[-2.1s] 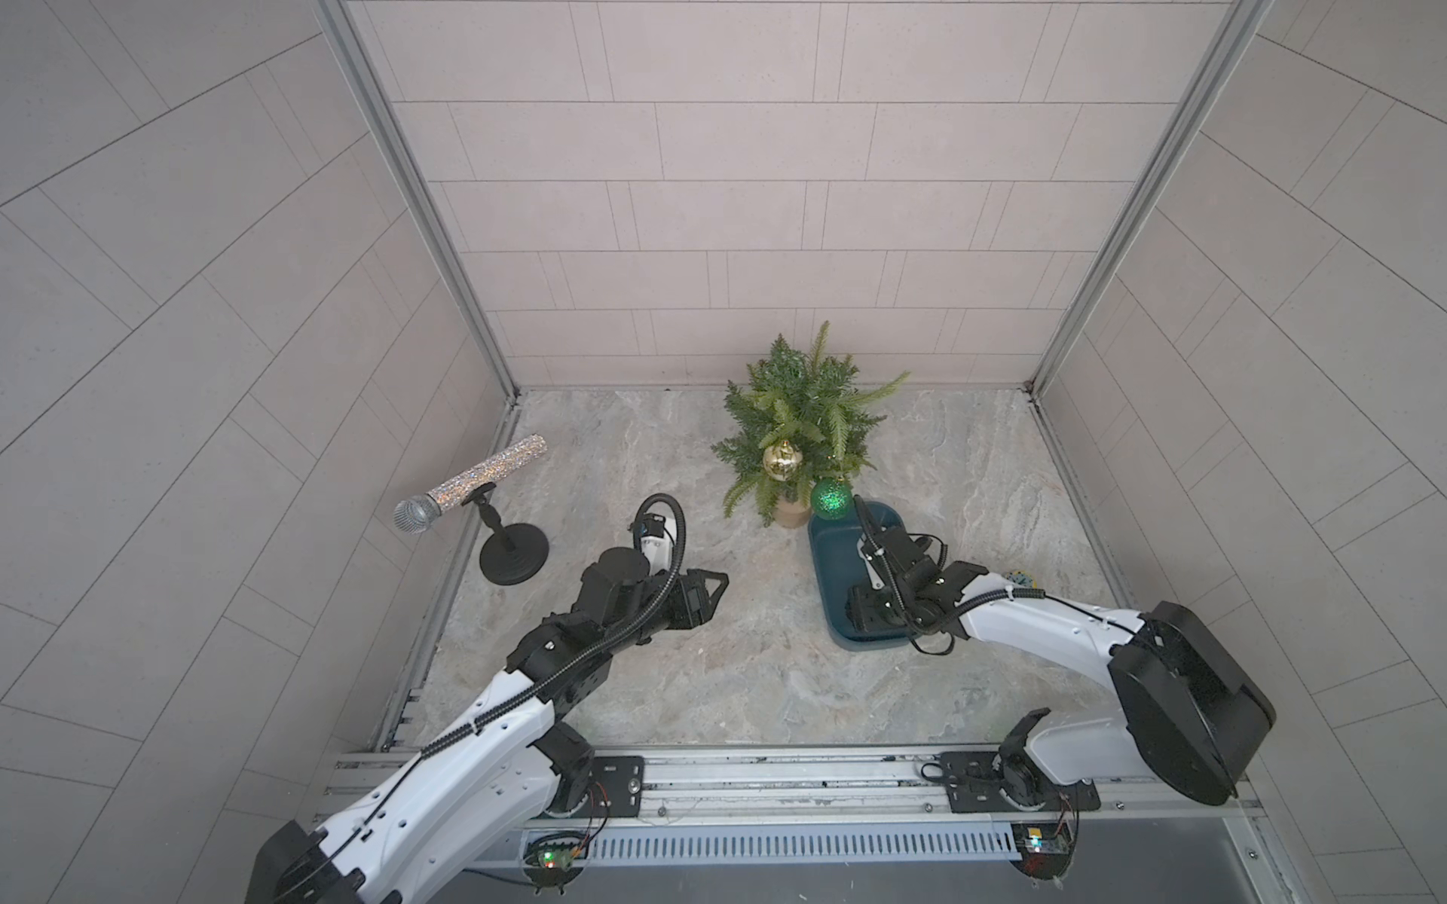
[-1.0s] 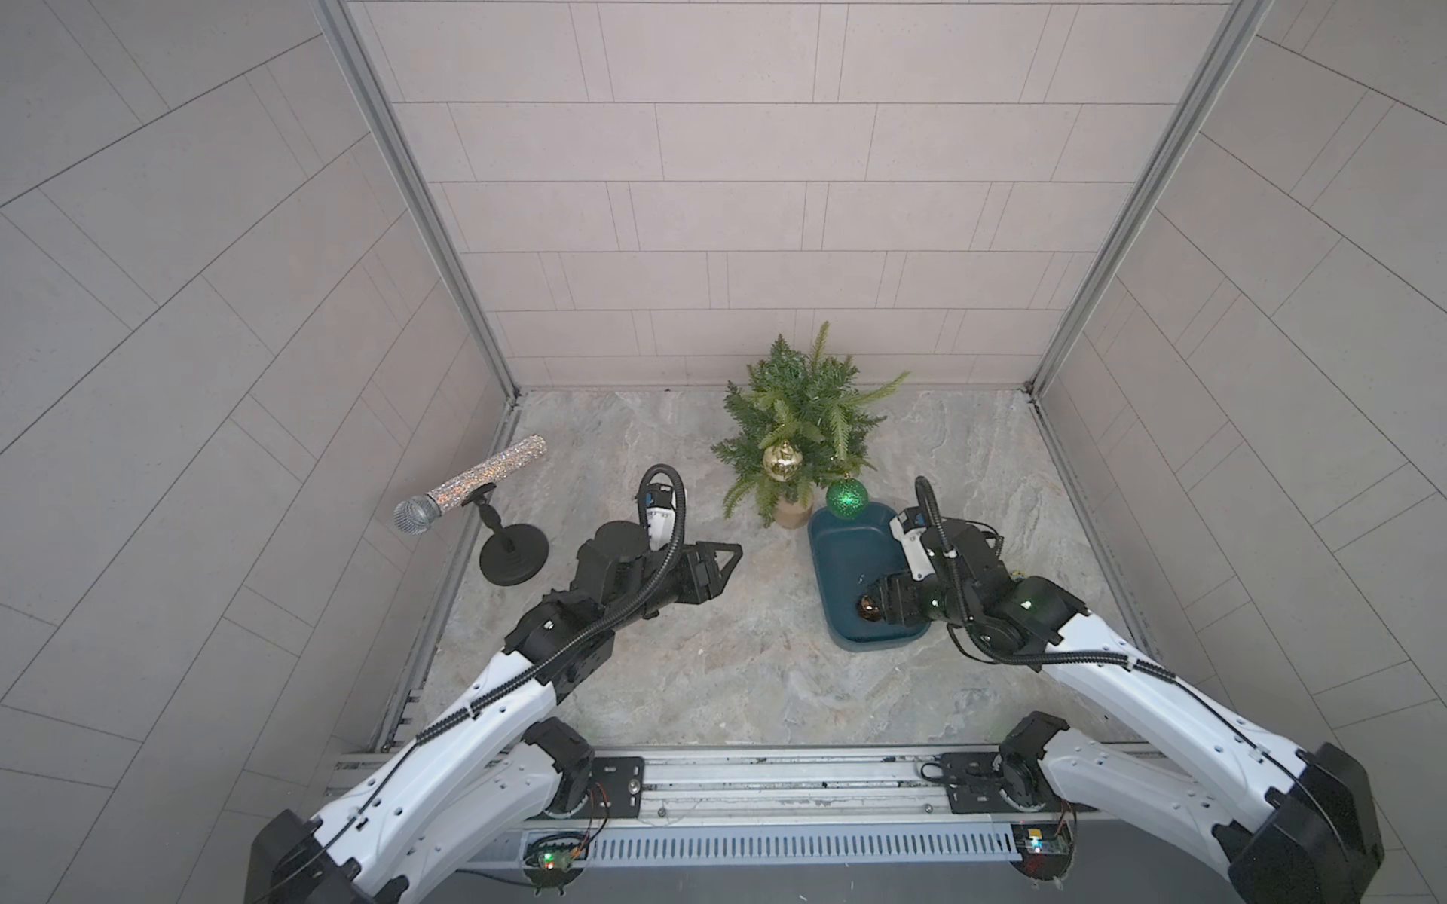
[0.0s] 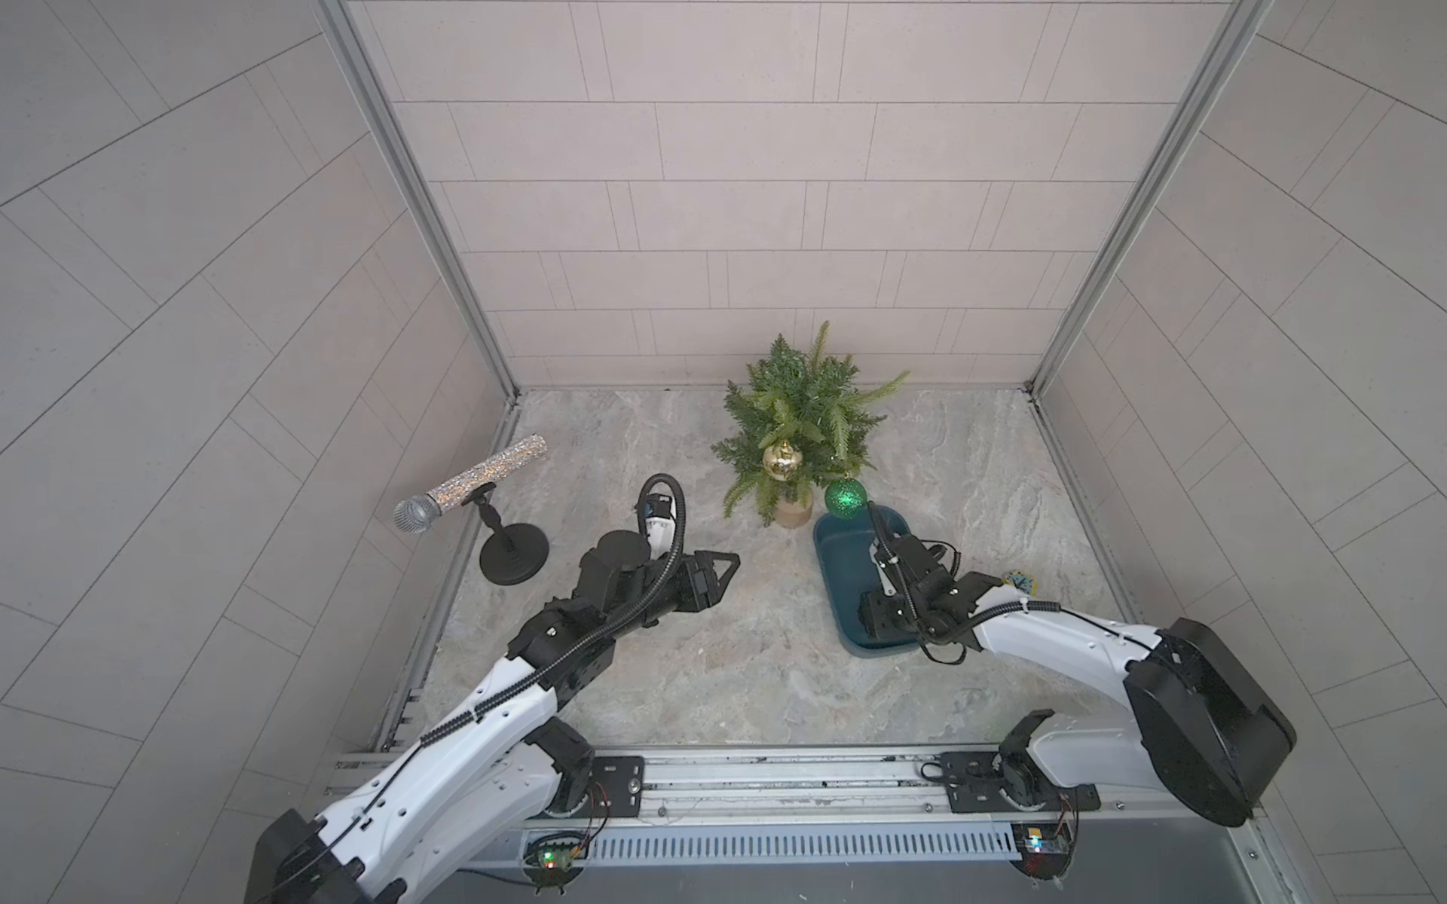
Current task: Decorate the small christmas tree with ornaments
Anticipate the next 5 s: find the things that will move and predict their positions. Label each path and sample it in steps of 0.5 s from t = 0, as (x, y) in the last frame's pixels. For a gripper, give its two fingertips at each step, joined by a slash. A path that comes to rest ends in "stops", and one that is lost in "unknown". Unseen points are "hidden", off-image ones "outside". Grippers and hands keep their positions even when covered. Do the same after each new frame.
copper ball ornament: hidden hidden hidden (877, 570) (864, 567) (859, 545) (911, 454) (927, 412) (930, 390) (927, 382) (922, 381)
left gripper: (739, 554)/(737, 563) (742, 554)/(737, 563) (742, 554)/(739, 563) (744, 549)/(742, 558) (769, 522)/(766, 529) (800, 518)/(798, 524) (814, 450)/(812, 459) (829, 437)/(826, 446) stops
right gripper: (861, 597)/(866, 621) (861, 592)/(864, 617) (868, 592)/(871, 617) (868, 556)/(868, 579) (859, 554)/(846, 574) (850, 529)/(841, 549) (907, 441)/(904, 463) (921, 394)/(925, 418) (923, 370)/(931, 396) (920, 362)/(929, 389) (915, 361)/(924, 388)

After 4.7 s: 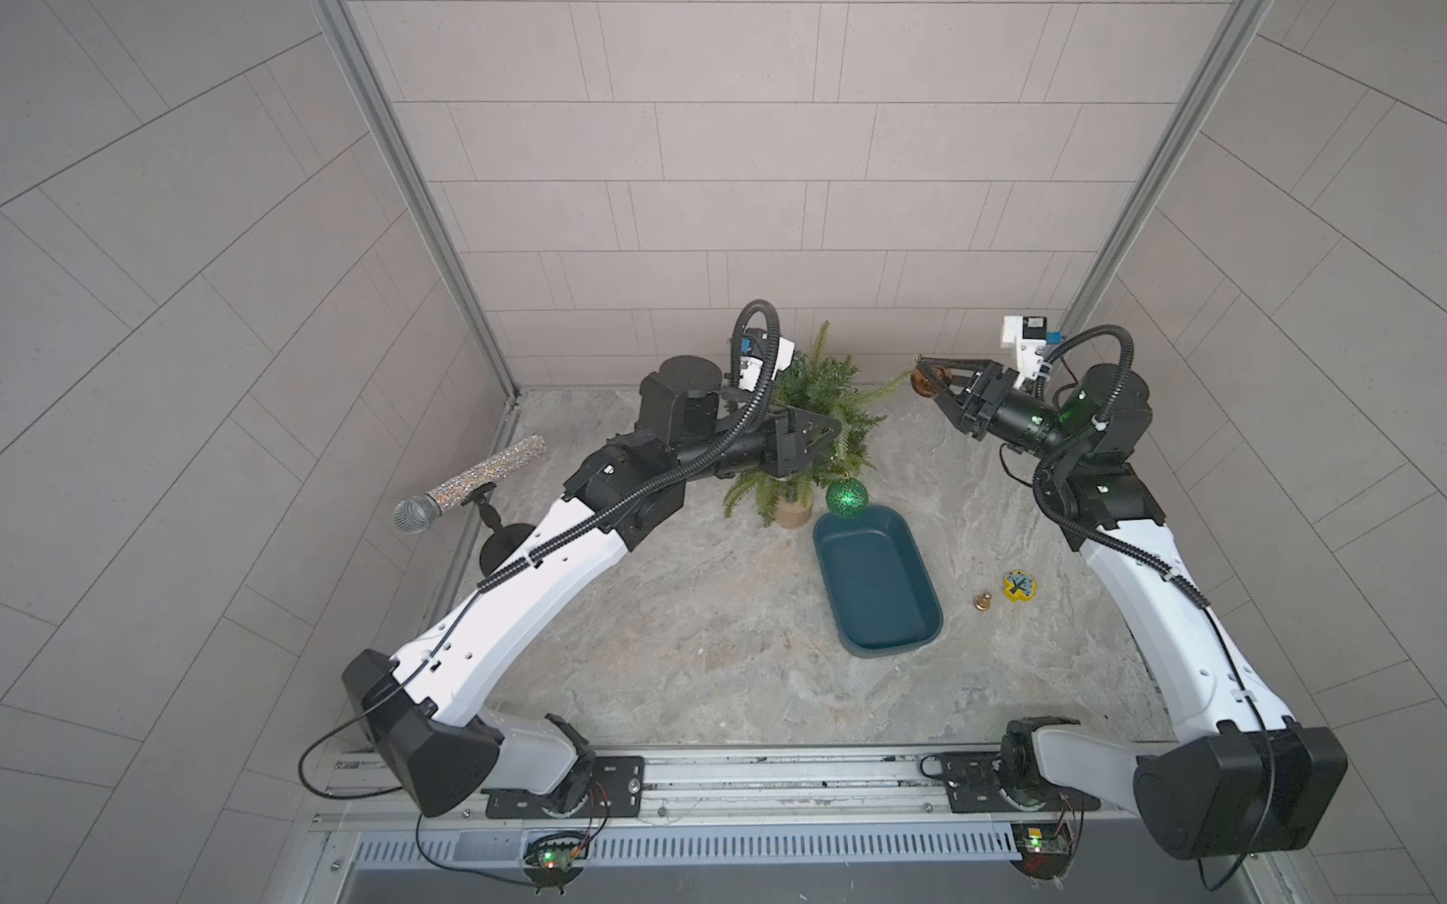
copper ball ornament: (927, 380) (918, 383) (911, 393) (909, 416) (910, 433) (911, 440) (900, 447) (900, 631) (909, 615) (911, 617) hidden
left gripper: (841, 420)/(839, 429) (831, 430)/(829, 439) (828, 431)/(826, 440) (829, 428)/(827, 437) (830, 427)/(828, 436) (830, 428)/(828, 438) (830, 432)/(828, 441) (828, 432)/(825, 441) (791, 486)/(789, 495) (756, 537)/(753, 546) (748, 540)/(746, 549)
right gripper: (920, 359)/(929, 386) (912, 363)/(921, 390) (904, 375)/(913, 400) (899, 399)/(912, 423) (899, 416)/(912, 440) (901, 422)/(913, 447) (898, 425)/(907, 445) (898, 427)/(900, 436) (913, 536)/(916, 549) (904, 601)/(903, 624) (891, 601)/(894, 625)

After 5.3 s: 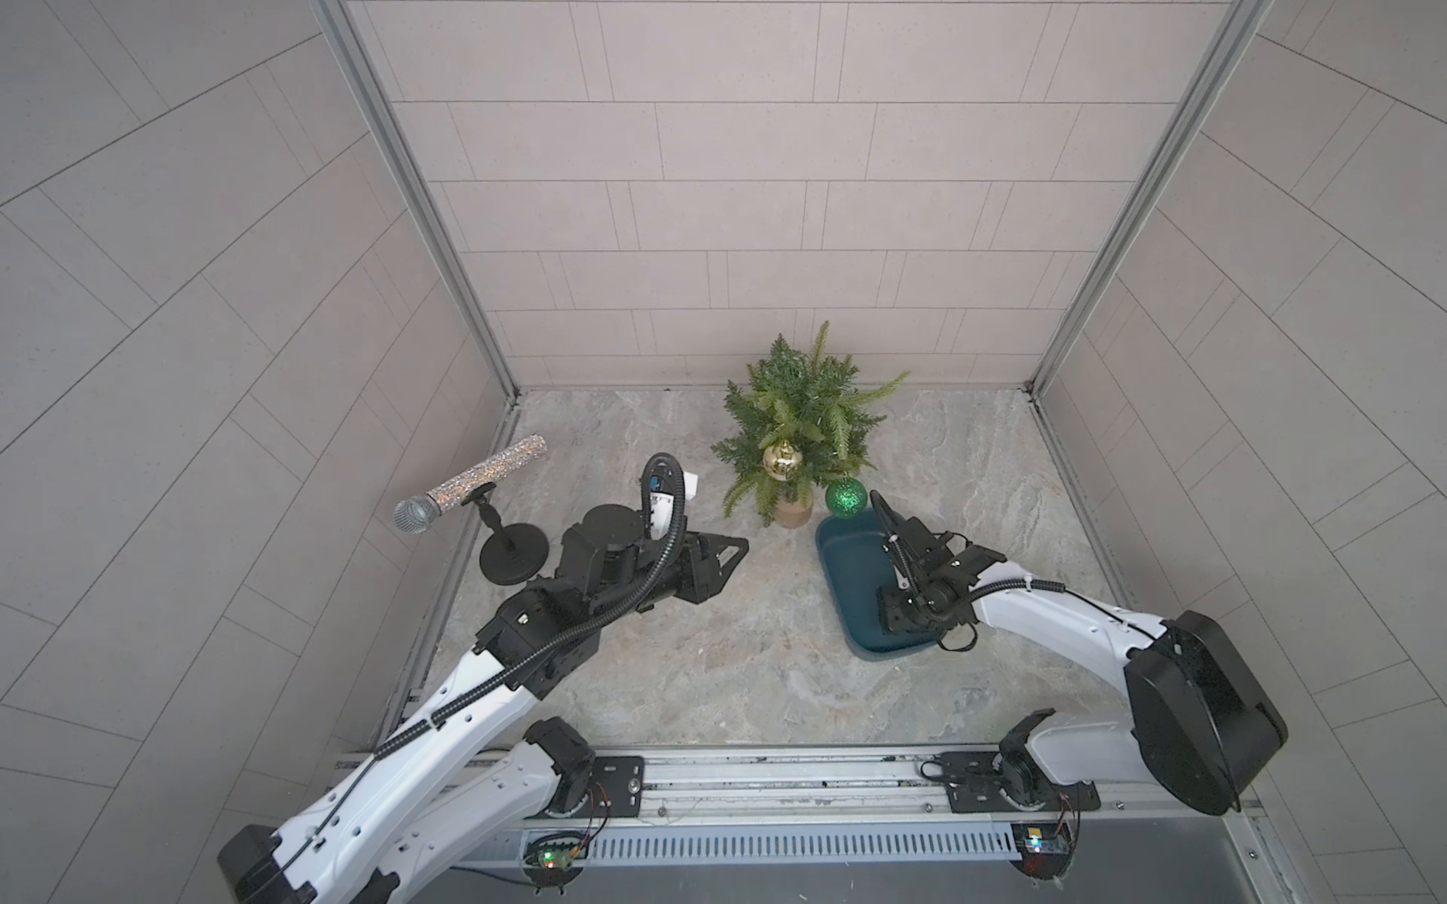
copper ball ornament: hidden hidden (895, 545) (881, 511) (868, 490) (857, 471) (853, 465) stops
left gripper: (748, 540)/(746, 549) (751, 542)/(748, 551) (762, 536)/(760, 545) (796, 495)/(794, 501) (810, 471)/(808, 478) (820, 453)/(817, 460) (820, 461)/(818, 468) stops
right gripper: (884, 599)/(889, 624) (882, 594)/(886, 619) (891, 536)/(879, 556) (879, 507)/(862, 518) (867, 488)/(851, 500) (857, 471)/(843, 485) (853, 466)/(840, 478) (854, 466)/(842, 475) (859, 461)/(847, 472) stops

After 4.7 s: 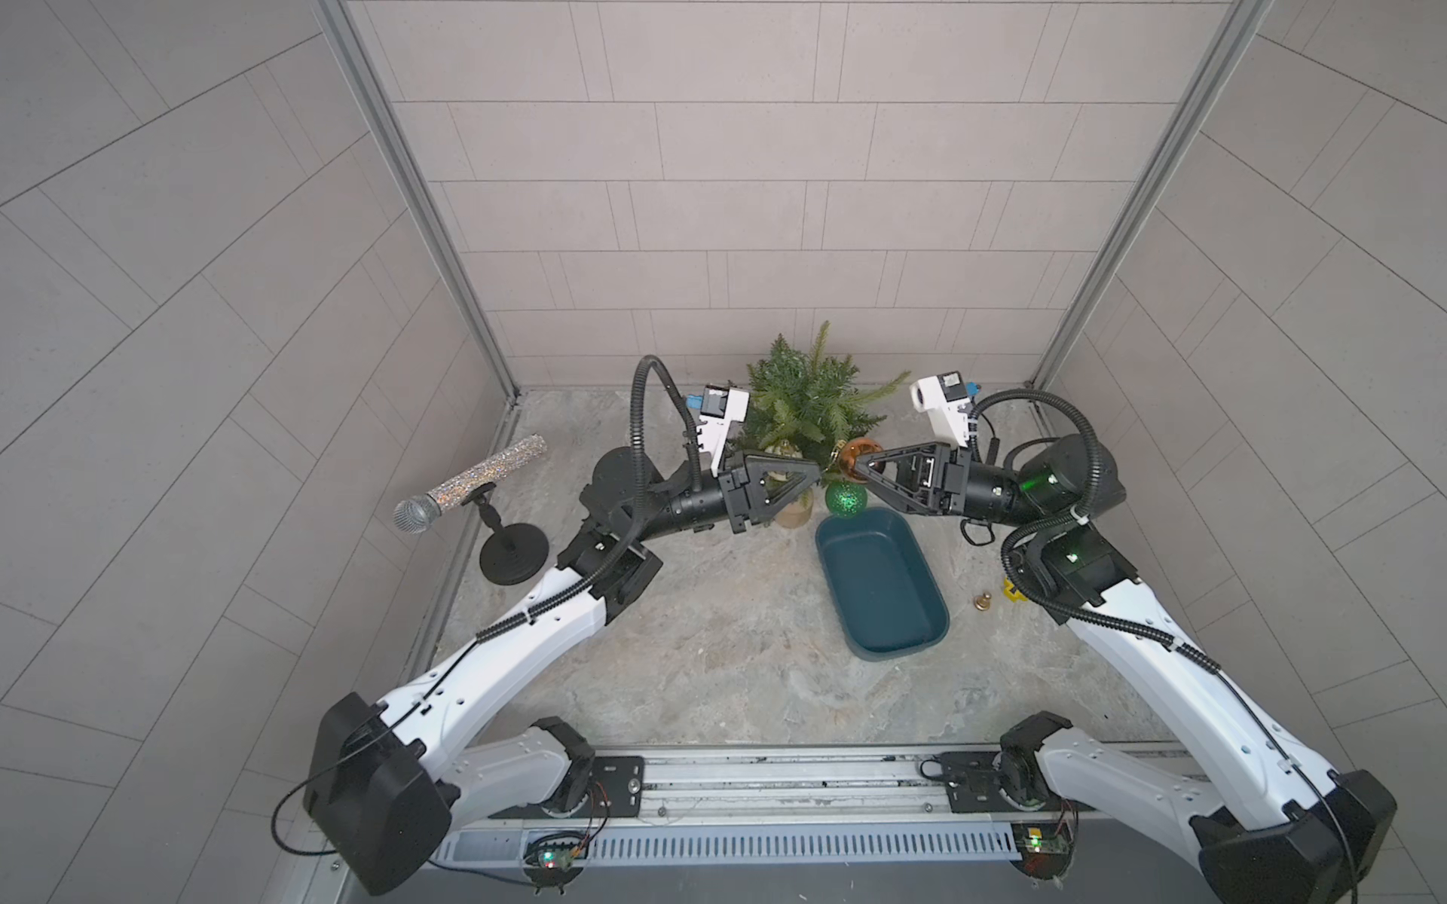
copper ball ornament: (859, 459) (857, 454) (857, 454) (857, 457) (857, 457) (848, 441) (843, 432) (874, 409) (898, 387) (916, 368) (920, 364)
left gripper: (823, 466)/(821, 472) (828, 468)/(825, 475) (839, 461)/(837, 472) (841, 457)/(839, 463) (828, 454)/(825, 461) (798, 447)/(798, 454) (791, 432)/(791, 441) (805, 427)/(805, 436) (808, 430)/(808, 439) (802, 439)/(802, 448) (800, 441)/(800, 450)
right gripper: (864, 457)/(850, 468) (861, 454)/(848, 466) (861, 452)/(848, 466) (861, 454)/(848, 468) (861, 454)/(848, 468) (852, 436)/(839, 448) (848, 427)/(832, 436) (880, 403)/(864, 416) (905, 380)/(889, 397) (923, 359)/(905, 379) (929, 355)/(907, 375)

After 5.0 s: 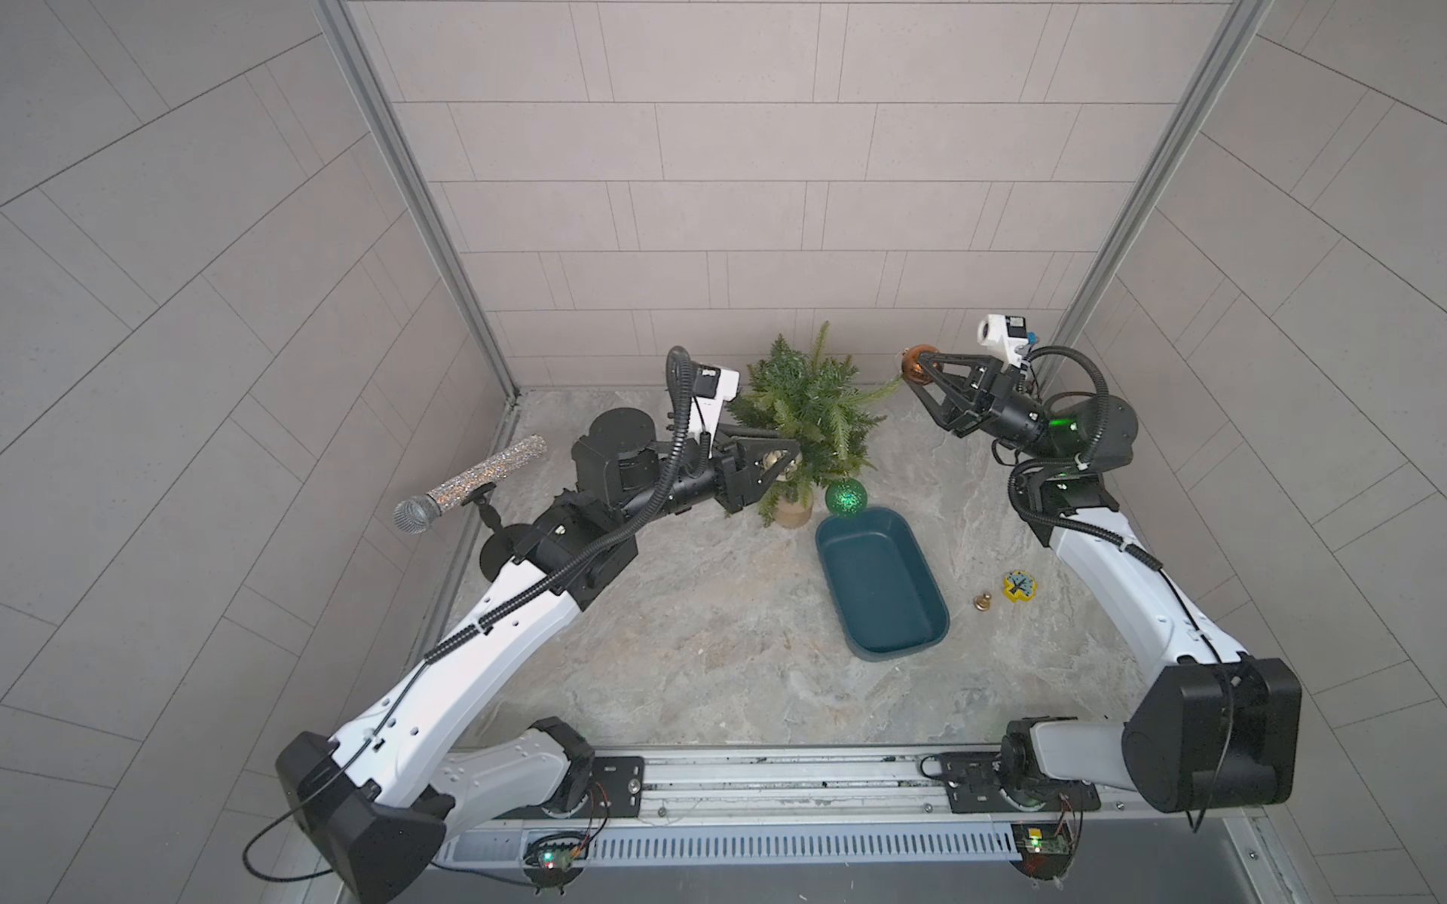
copper ball ornament: (920, 364) (926, 368) (934, 368) (937, 411) (945, 534) (883, 579) (857, 593) (848, 590) (841, 584) (846, 572) (859, 570)
left gripper: (800, 441)/(800, 450) (800, 441)/(800, 450) (807, 441)/(807, 450) (819, 430)/(819, 439) (835, 444)/(832, 450) (839, 488)/(837, 493) (829, 515)/(826, 528) (828, 525)/(823, 548) (846, 526)/(843, 547) (847, 524)/(843, 538) (835, 526)/(833, 533)
right gripper: (929, 355)/(907, 375) (935, 357)/(913, 379) (944, 357)/(918, 380) (944, 406)/(923, 418) (954, 525)/(923, 546) (892, 566)/(870, 595) (862, 572)/(854, 611) (846, 568)/(847, 612) (842, 560)/(843, 611) (849, 543)/(848, 601) (866, 548)/(856, 597)

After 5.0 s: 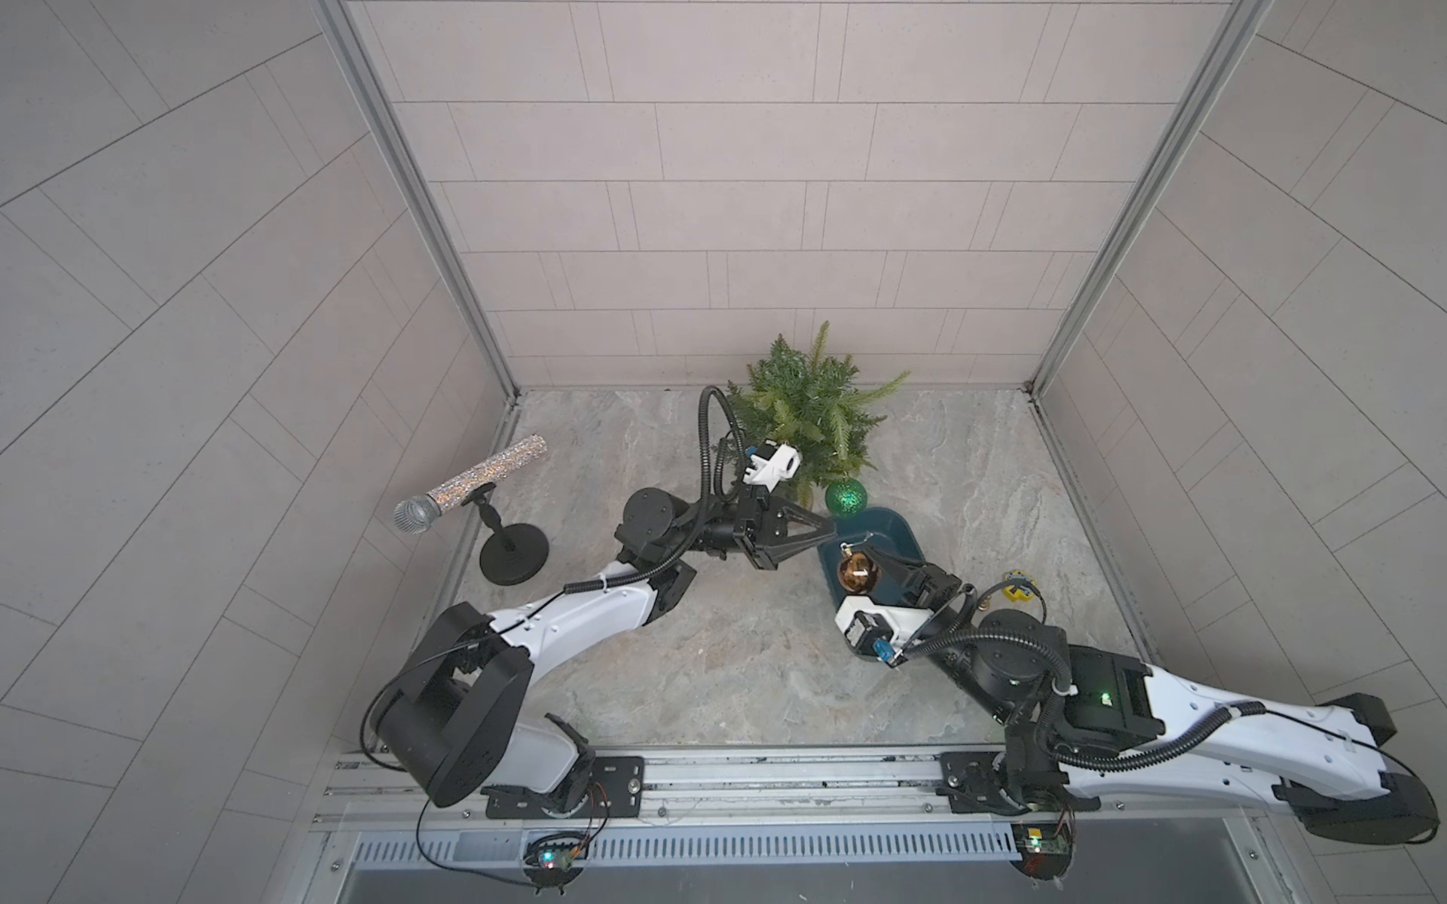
copper ball ornament: (857, 572) (884, 549) (884, 546) (886, 594) hidden (859, 540) hidden hidden hidden hidden hidden
green glitter ball ornament: (846, 497) (846, 497) (846, 497) (846, 497) (846, 497) (846, 497) (843, 497) (825, 495) (808, 479) (803, 474) (841, 518)
left gripper: (837, 527)/(834, 533) (809, 511)/(807, 522) (772, 529)/(770, 536) (767, 547)/(765, 554) stops
right gripper: (864, 549)/(855, 599) (900, 529)/(877, 572) (898, 532)/(868, 558) (883, 577)/(871, 599) (855, 556)/(850, 576) (871, 542)/(861, 563) (857, 533)/(857, 558) (844, 532)/(850, 560) (837, 533)/(846, 562) (837, 534)/(848, 563) (866, 545)/(871, 570)

